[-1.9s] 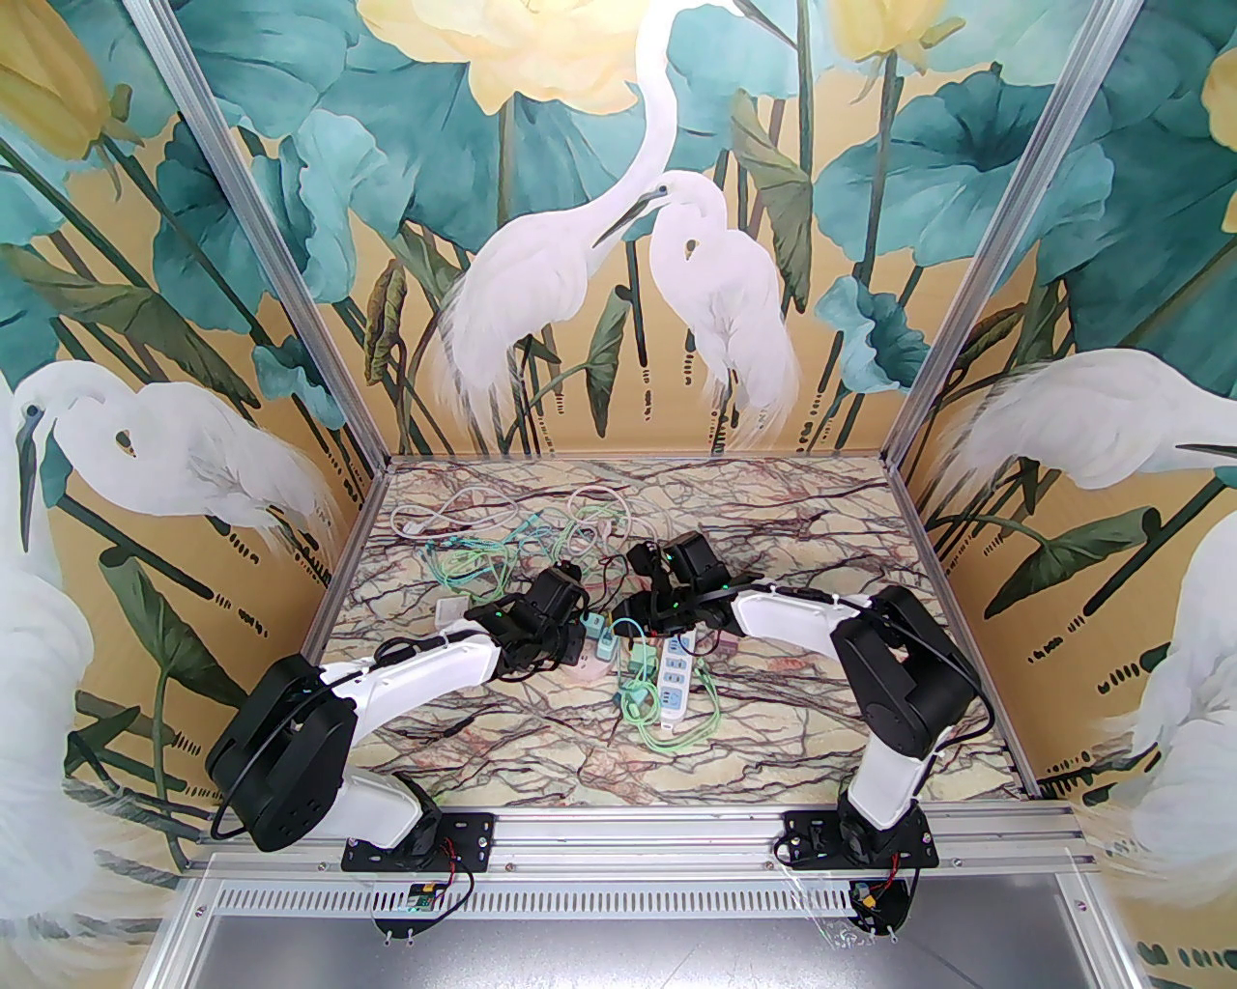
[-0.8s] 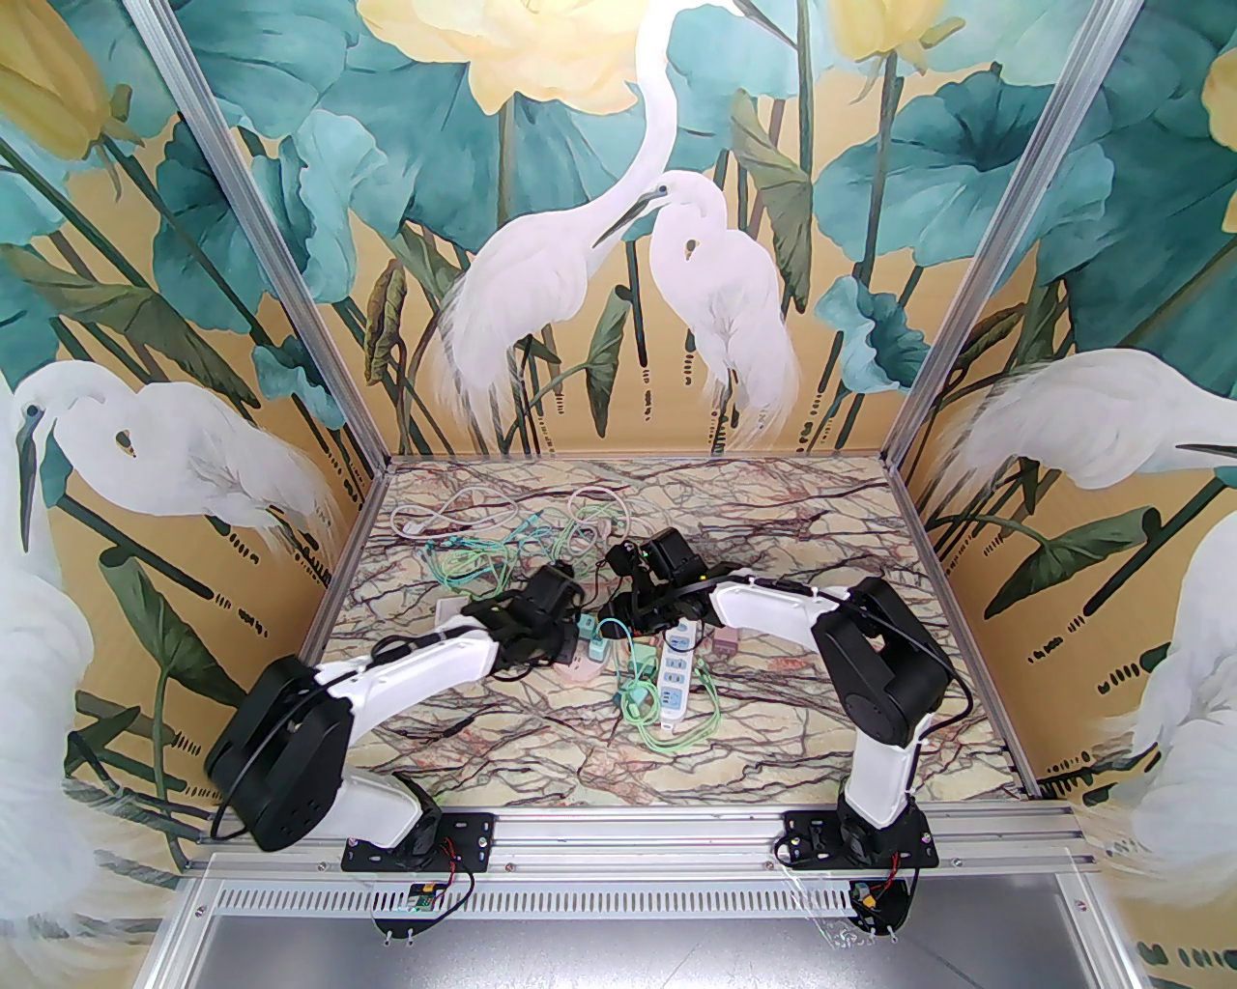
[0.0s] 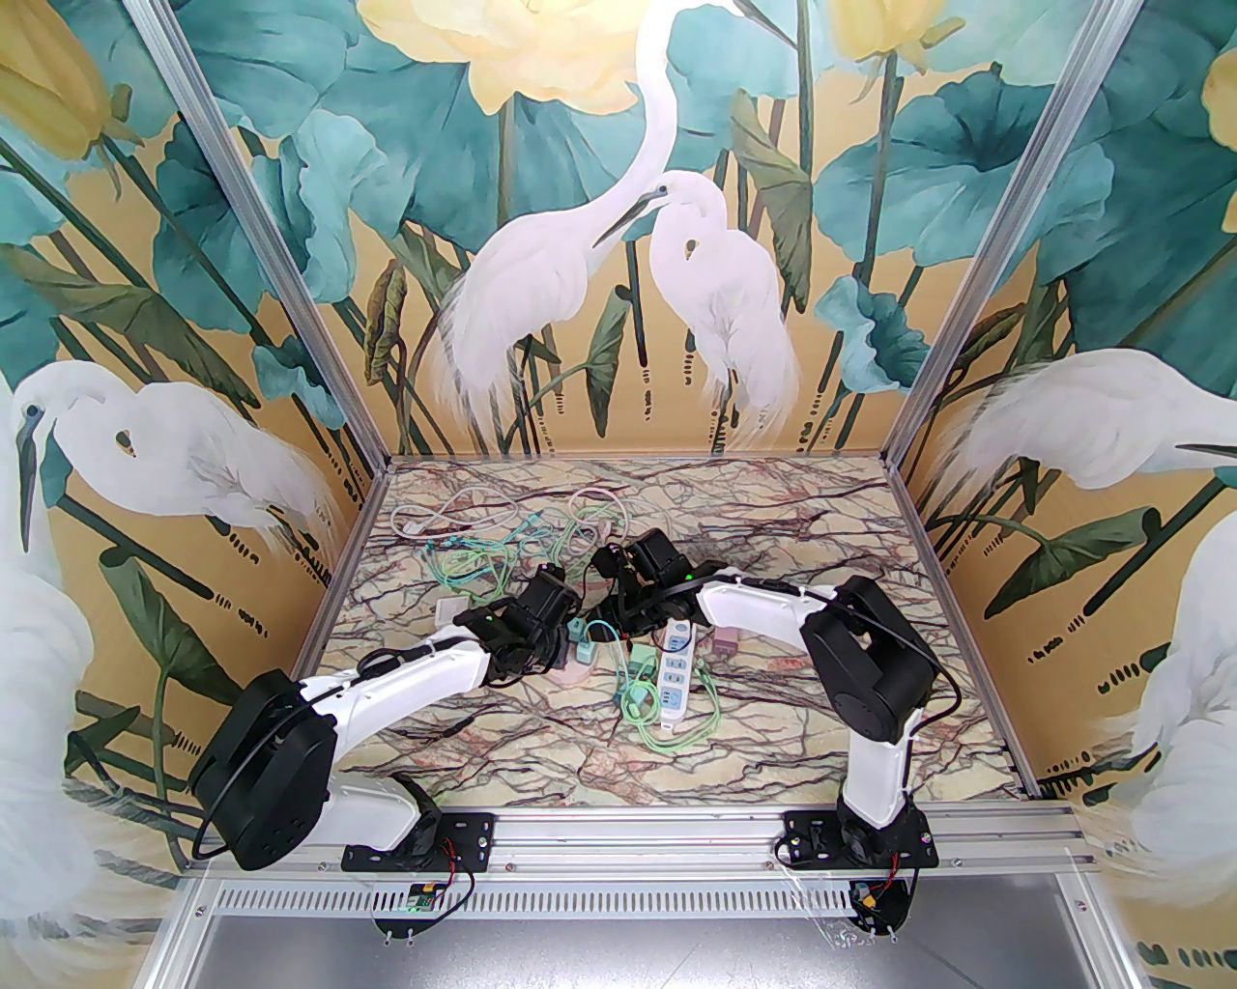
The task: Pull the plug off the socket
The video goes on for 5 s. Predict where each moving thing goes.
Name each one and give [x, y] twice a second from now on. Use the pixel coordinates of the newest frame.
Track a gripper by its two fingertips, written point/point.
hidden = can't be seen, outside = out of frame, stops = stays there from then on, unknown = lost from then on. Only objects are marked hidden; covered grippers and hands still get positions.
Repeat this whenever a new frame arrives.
left gripper: [560, 668]/[566, 639] [545, 651]/[553, 624] [512, 648]/[513, 623] [479, 645]/[472, 622] [479, 624]/[463, 601] [505, 612]/[487, 589] [527, 619]/[513, 594] stops
right gripper: [593, 637]/[586, 616] [597, 637]/[590, 612] [603, 635]/[596, 607] [609, 633]/[602, 601] [610, 631]/[604, 598] [600, 644]/[592, 610] [574, 658]/[565, 623] [570, 654]/[552, 629] [591, 661]/[558, 655] [595, 661]/[562, 657] [603, 651]/[567, 654]

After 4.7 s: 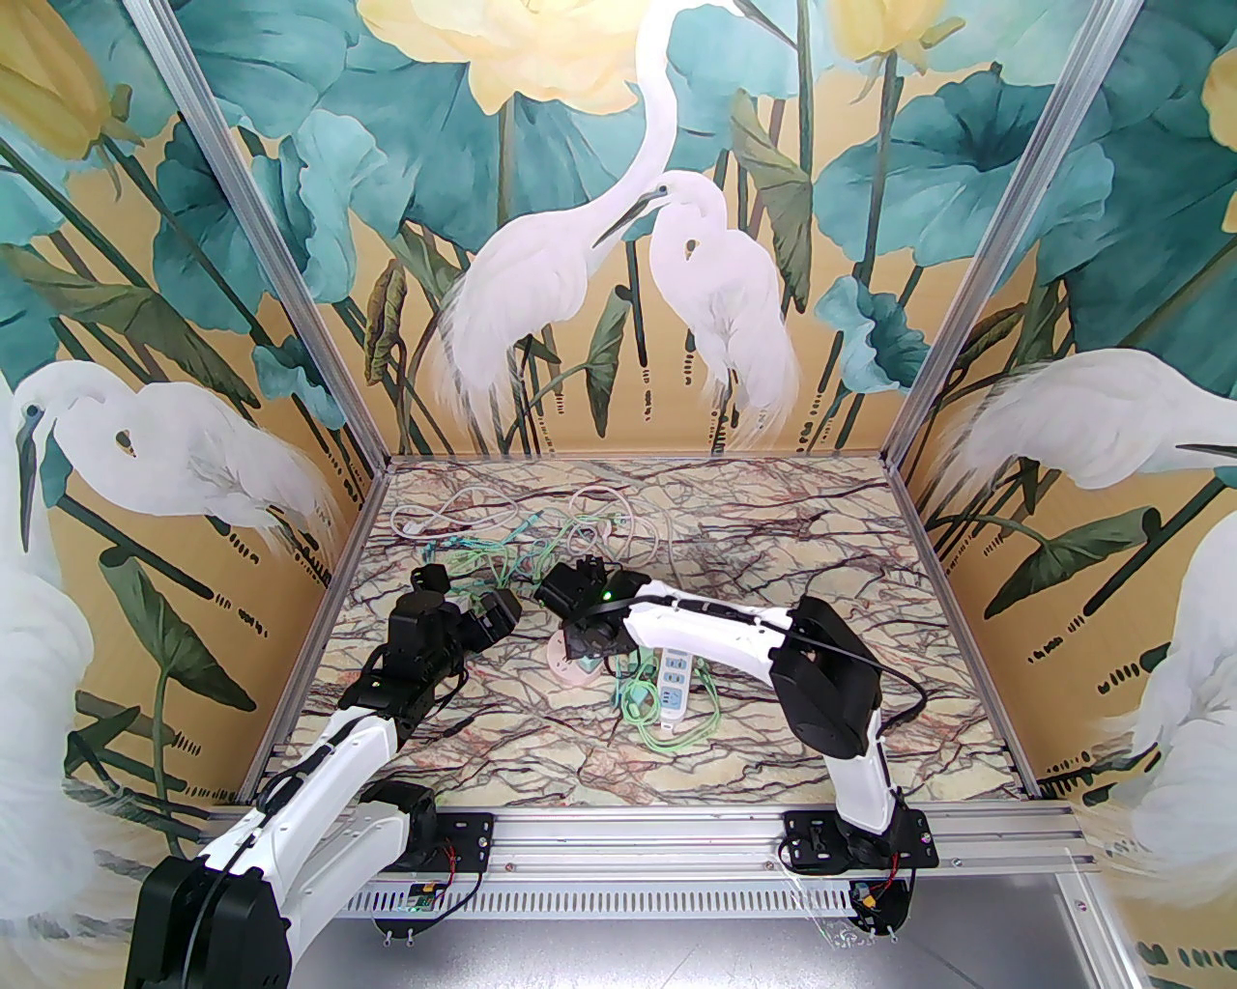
teal plug with pale cable: [590, 659] [591, 657] [593, 656] [596, 653] [601, 648] [607, 643] stops
left gripper: [518, 616]/[506, 589] [520, 618]/[508, 591] [520, 618]/[508, 591] [523, 625]/[512, 598] [530, 642]/[520, 614] [537, 659]/[528, 630] [565, 663]/[557, 634] [577, 663]/[568, 634] [581, 661]/[571, 634] [578, 650]/[569, 622] [580, 643]/[572, 614]
right gripper: [603, 655]/[570, 659] [603, 649]/[564, 651] [610, 657]/[569, 653] [616, 658]/[575, 653] [619, 647]/[583, 647] [622, 636]/[591, 641] [624, 636]/[593, 641] [628, 636]/[596, 641] stops

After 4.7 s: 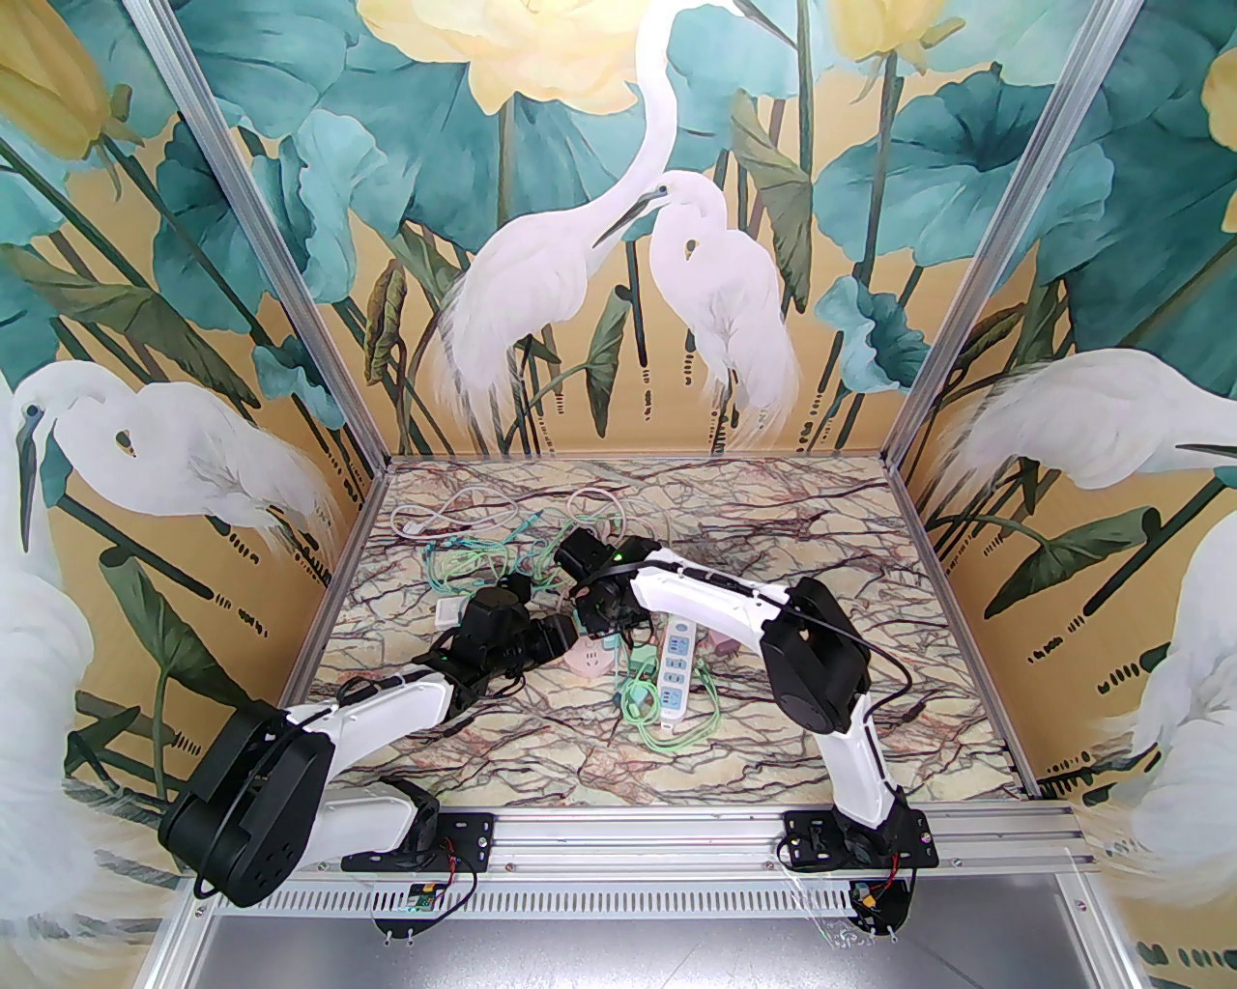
round pink socket: [591, 649] [595, 647] [591, 647] [594, 647] [598, 647] [600, 646] [603, 644] [606, 642] stops
teal plug with pale cable: [611, 639] [615, 636] [611, 636] [614, 637] [616, 637] [617, 636] [621, 634] [624, 632] [626, 629] stops
right gripper: [626, 630]/[593, 636] [628, 624]/[597, 632] [626, 626]/[595, 634] [629, 627]/[595, 634] [632, 628]/[598, 632] [635, 625]/[599, 628] [639, 622]/[603, 623] [642, 622]/[607, 622] [641, 617]/[605, 617] [646, 613]/[611, 615] [650, 612]/[615, 614]

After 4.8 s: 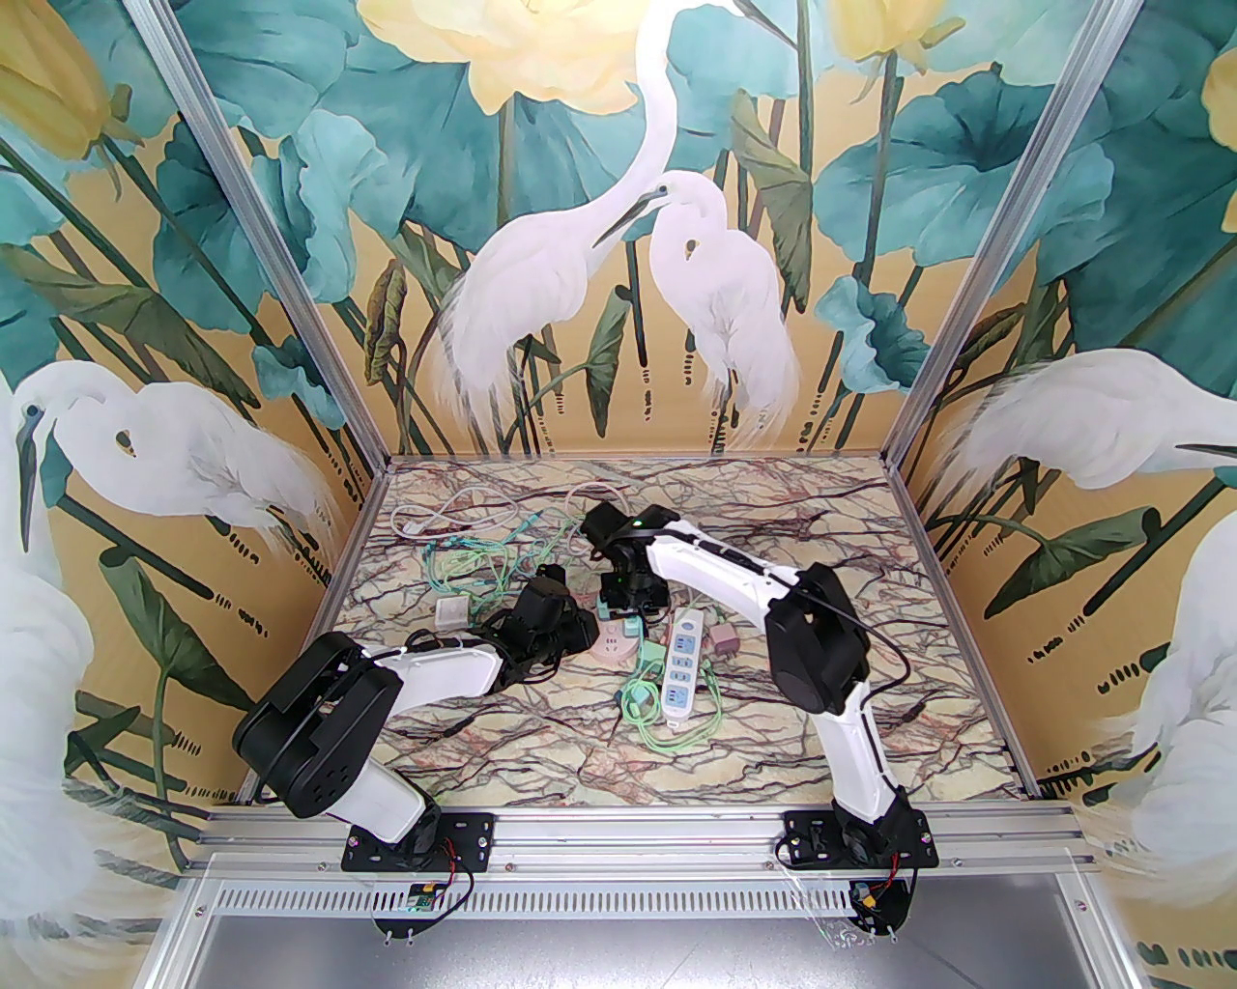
round pink socket: [615, 639] [616, 639] [616, 639] [620, 636] [628, 639] [633, 639] [636, 639] [639, 635] [644, 632] stops
teal plug with pale cable: [632, 626] [634, 626] [636, 626] [639, 621] [644, 620] [649, 619] [654, 617] [657, 614] [660, 612] stops
teal plug with black cable: [603, 610] [604, 611] [605, 612] [607, 611] [613, 610] [618, 608] [621, 606] [626, 604] [632, 601] hidden [638, 597]
left gripper: [595, 641]/[590, 614] [597, 644]/[591, 616] [599, 647]/[593, 618] [596, 644]/[593, 613] [611, 654]/[610, 623] [620, 652]/[621, 621] [627, 647]/[629, 616] [630, 644]/[633, 613] [635, 641]/[639, 610] stops
right gripper: [649, 612]/[615, 614] [651, 611]/[616, 614] [653, 611]/[616, 614] [655, 606]/[621, 616] [660, 606]/[627, 618] [664, 606]/[632, 616] [668, 604]/[636, 613] [673, 602]/[640, 608] [678, 598]/[644, 601] stops

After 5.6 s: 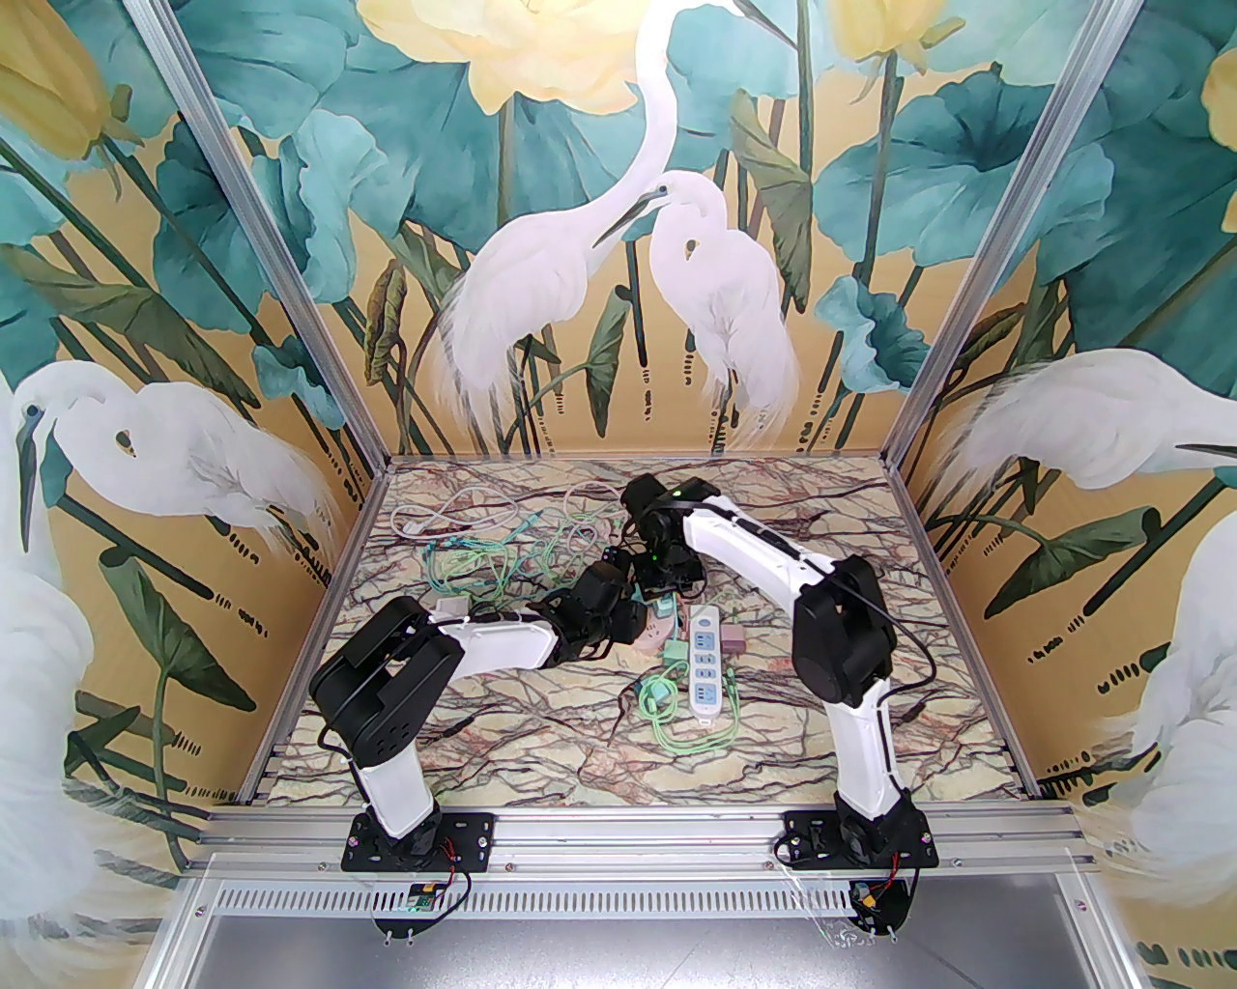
round pink socket: [649, 626] [647, 628] [644, 629] [643, 630] [642, 630] [642, 630] [640, 631] [640, 632] [633, 629] [618, 629] [611, 634]
teal plug with pale cable: [665, 605] [691, 585] [718, 566] [710, 552] [699, 544] [702, 549] hidden hidden [705, 549] stops
left gripper: [640, 636]/[644, 607] [642, 641]/[645, 610] [643, 646]/[647, 614] [630, 649]/[632, 616] [617, 653]/[618, 620] [615, 655]/[616, 622] [587, 627]/[583, 594] [574, 620]/[569, 588] [572, 624]/[568, 593] [570, 632]/[564, 602] [576, 645]/[568, 617]
right gripper: [682, 589]/[647, 595] [708, 575]/[677, 575] [733, 561]/[707, 555] [724, 549]/[703, 537] [709, 537]/[695, 519] [700, 540]/[700, 513] [665, 596]/[651, 569] [647, 624]/[627, 600] [640, 628]/[621, 608] [634, 630]/[615, 612] [626, 637]/[607, 617]

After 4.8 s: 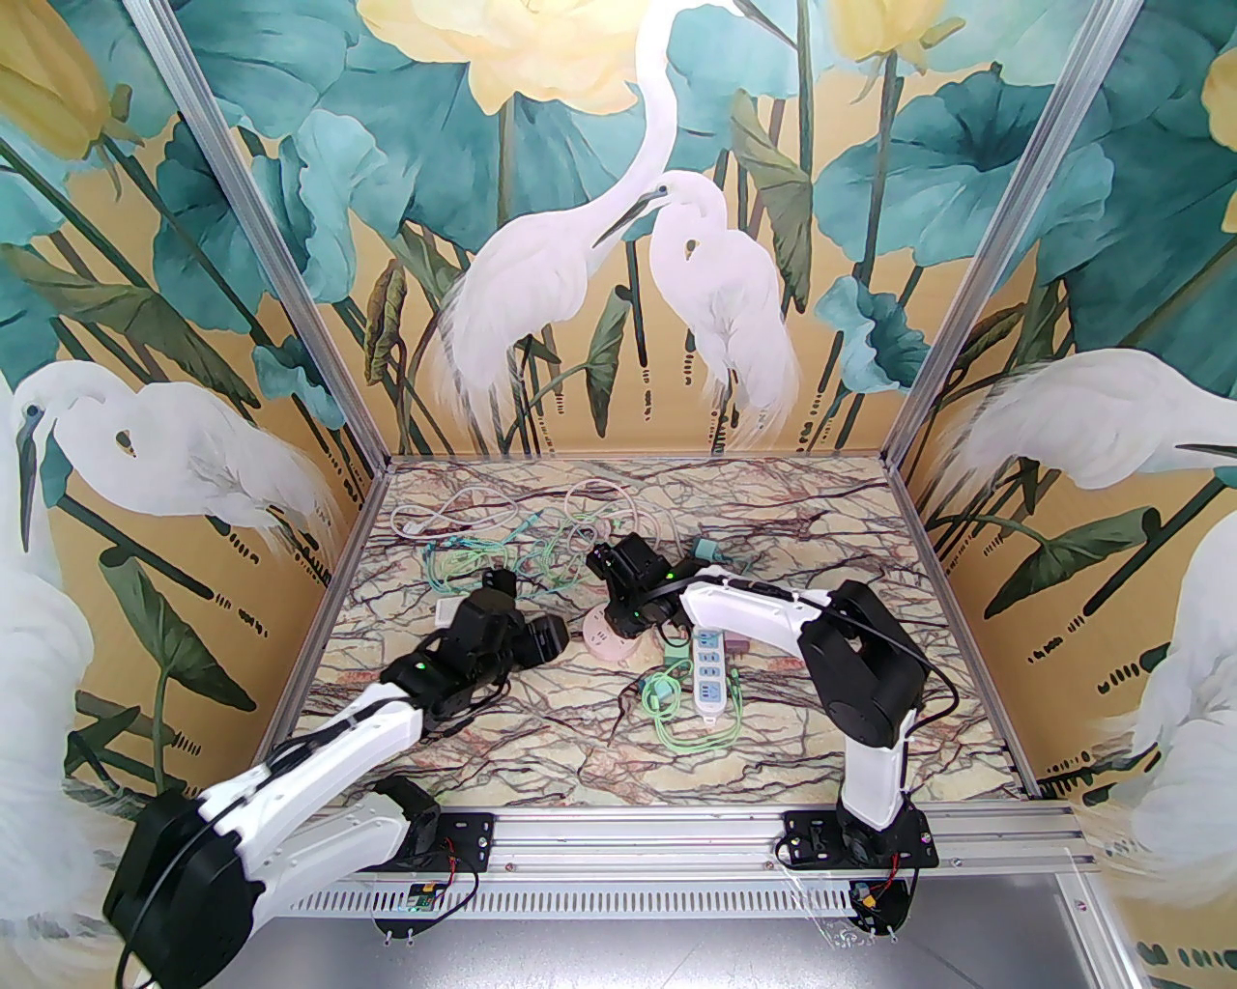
left gripper: [566, 645]/[559, 616] [590, 645]/[582, 618] [601, 639]/[593, 614] [603, 633]/[595, 610] stops

